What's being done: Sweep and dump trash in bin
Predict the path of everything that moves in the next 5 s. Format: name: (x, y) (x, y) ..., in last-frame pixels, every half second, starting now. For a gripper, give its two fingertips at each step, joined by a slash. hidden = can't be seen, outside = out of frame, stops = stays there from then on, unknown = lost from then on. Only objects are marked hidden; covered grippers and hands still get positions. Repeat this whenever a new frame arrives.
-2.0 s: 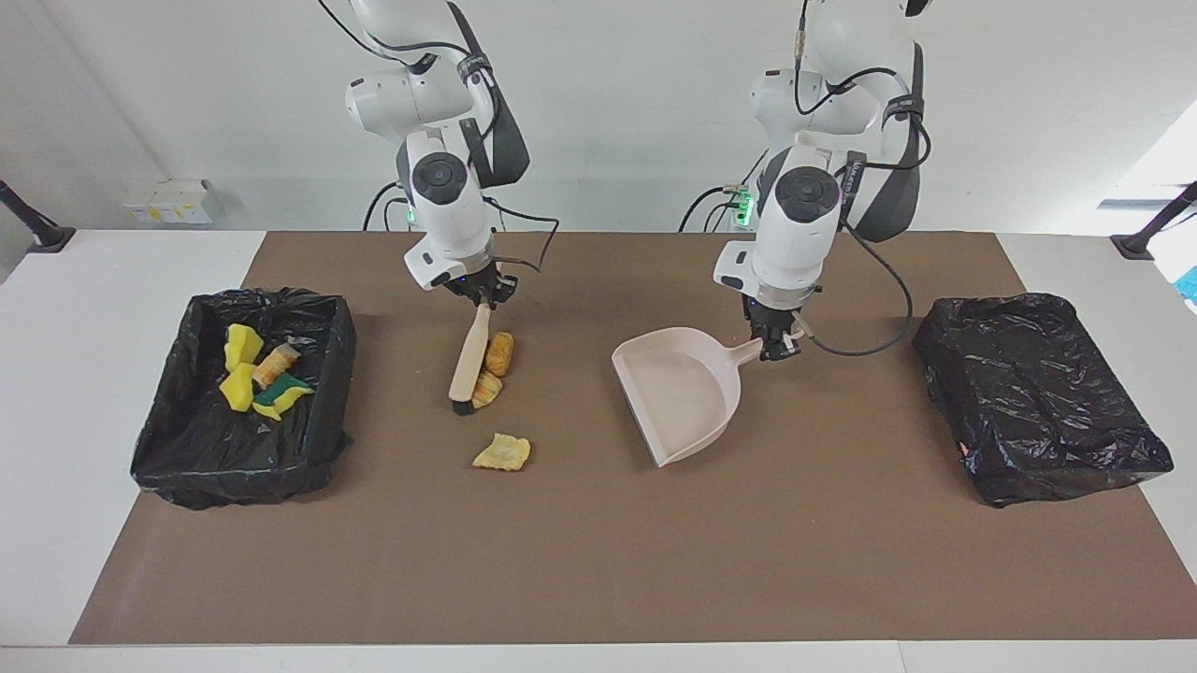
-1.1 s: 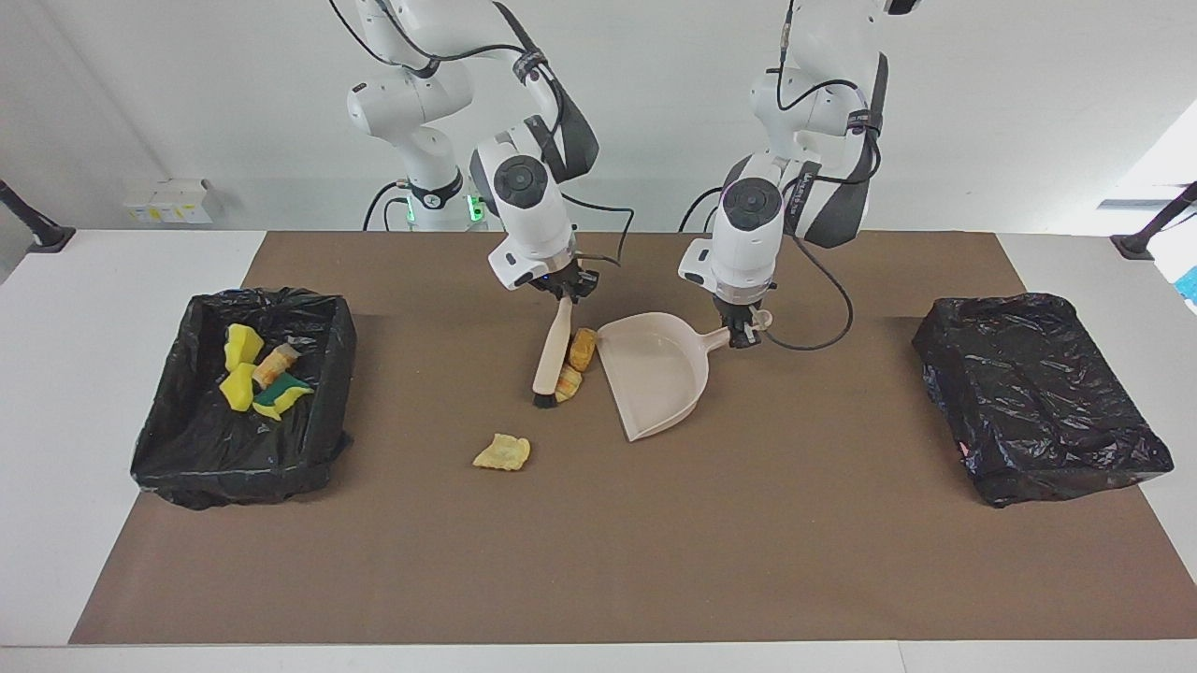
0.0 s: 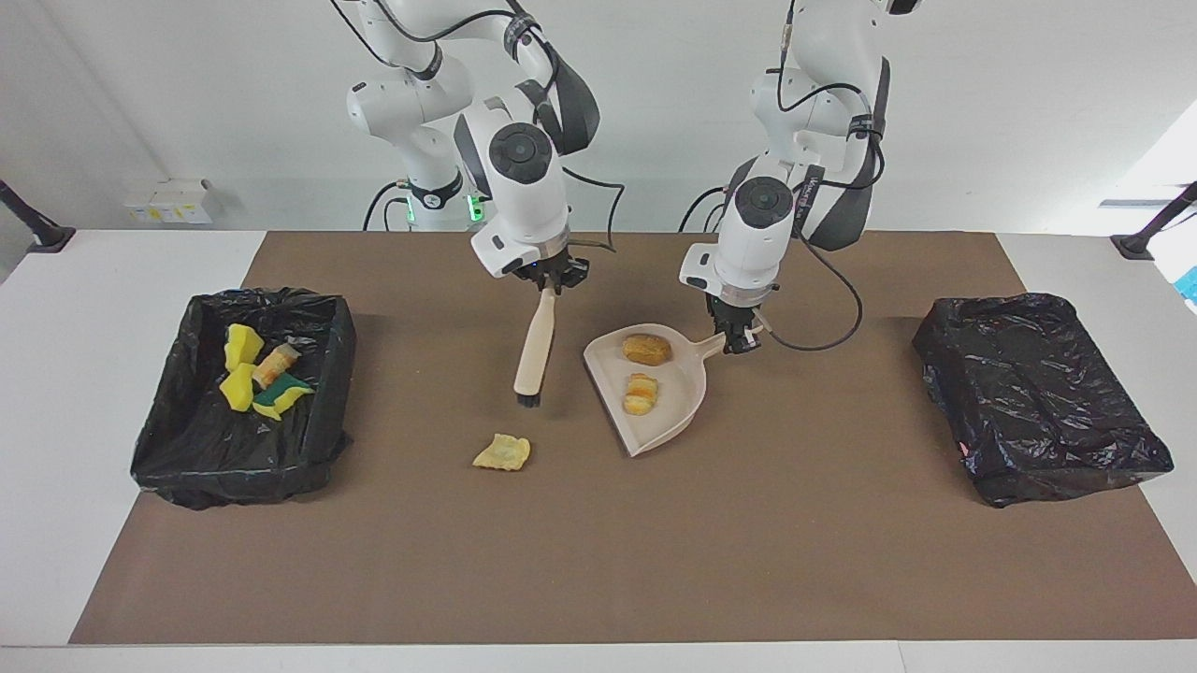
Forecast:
beige hand brush: (537, 346) (446, 386) (485, 419) (578, 394) (614, 373) (572, 359) (603, 317) (628, 296) (647, 297) stops
pale pink dustpan: (649, 385) (645, 392) (649, 385) (649, 385) (650, 389) (674, 401) (761, 391) (874, 375) (1014, 353) (1093, 331) (1118, 329)
golden brown bread roll: (645, 348) (640, 357) (643, 348) (643, 348) (643, 352) (658, 363) (733, 354) (836, 340) (965, 319) (1038, 303) (1060, 308)
small orange croissant: (640, 394) (638, 402) (641, 394) (650, 394) (677, 394) (698, 401) (785, 389) (896, 371) (1031, 347) (1113, 327) (1113, 338)
pale yellow food scrap: (501, 452) (501, 452) (523, 439) (600, 395) (646, 385) (663, 401) (752, 394) (865, 380) (1003, 357) (1068, 338) (1075, 344)
robot's left gripper: (720, 338)/(728, 351) (713, 343)/(723, 356) (717, 334)/(726, 347) (717, 334)/(726, 346) (719, 336)/(728, 349) (717, 346)/(728, 358) (793, 321)/(808, 332) (903, 297)/(921, 307) (1040, 269)/(1060, 278) (1132, 240)/(1155, 248) (1174, 234)/outside
robot's right gripper: (547, 288)/(560, 291) (452, 327)/(467, 329) (468, 370)/(483, 369) (554, 343)/(567, 339) (597, 331)/(609, 327) (537, 310)/(552, 307) (577, 262)/(591, 262) (626, 250)/(638, 250) (632, 262)/(651, 262) (610, 253)/(659, 254) (534, 251)/(590, 250)

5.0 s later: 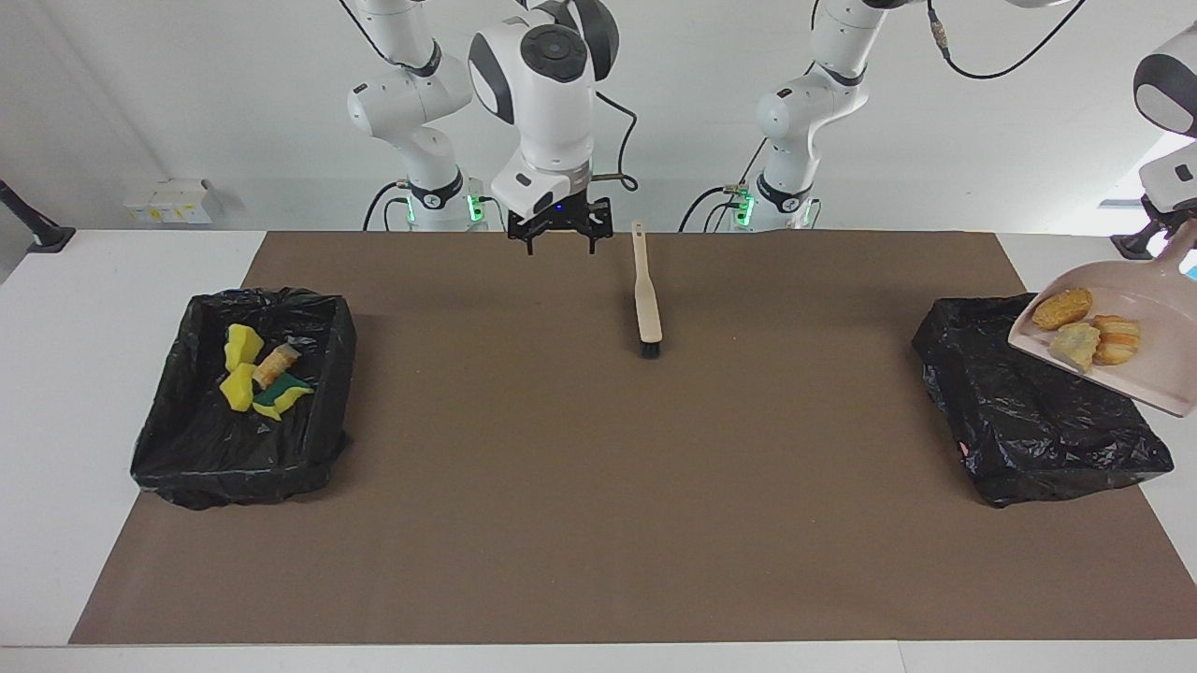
pale pink dustpan: (1118, 329) (1141, 326) (1149, 330) (1118, 350) (1026, 359) (851, 381) (734, 411) (653, 446) (636, 443) stops
golden brown bread roll: (1060, 308) (1054, 318) (1008, 382) (995, 396) hidden (995, 396) stops
small orange croissant: (1113, 338) (1066, 397) (1080, 443) stops
pale yellow food scrap: (1075, 344) (1037, 365) (1035, 370) (1036, 370) hidden (1036, 370) stops
robot's left gripper: (1174, 234)/outside outside outside (1189, 255)/outside (1051, 261)/(1076, 269) (842, 286)/(865, 291) (716, 322)/(735, 325) (644, 363)/(661, 366) (635, 363)/(651, 366) (631, 364)/(660, 368) (679, 371)/(731, 372)
robot's right gripper: (534, 251)/(590, 250) (412, 277)/(474, 267) (299, 280)/(367, 270) (256, 270)/(323, 266) (262, 261)/(329, 258) (252, 255)/(318, 253) (259, 249)/(326, 246) stops

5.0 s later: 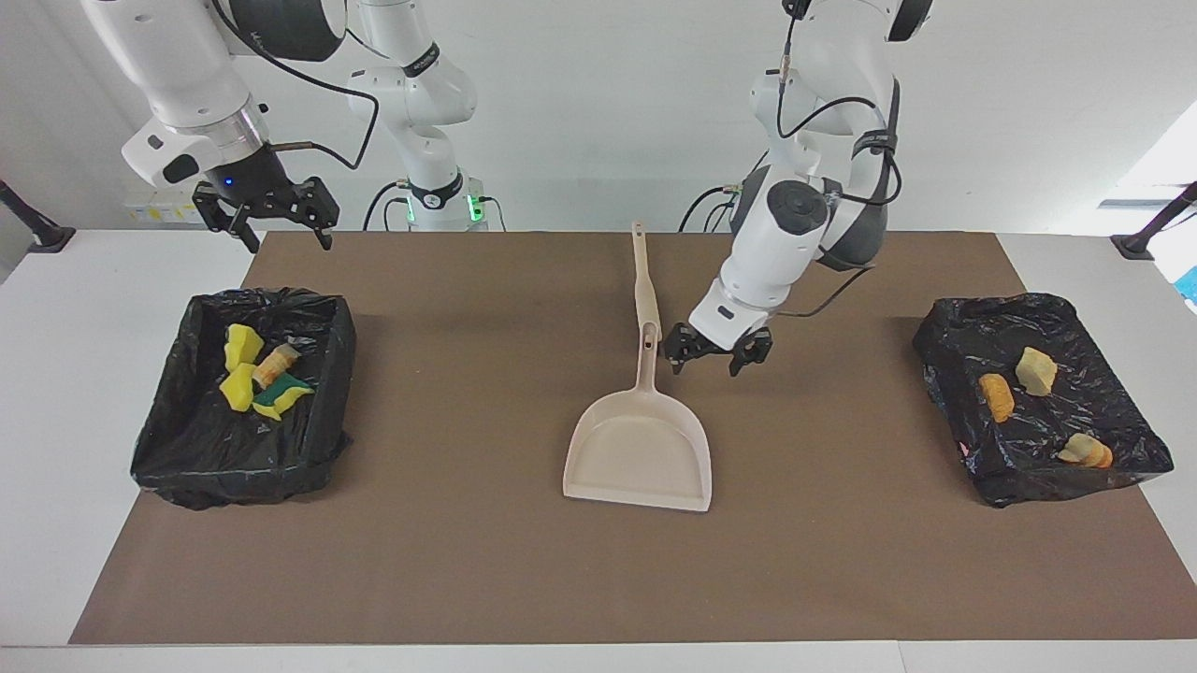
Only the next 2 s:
robot's left gripper: (679, 371)/(731, 372) (789, 368)/(842, 367) (851, 301)/(909, 303) (871, 237)/(933, 238) (882, 215)/(945, 215)

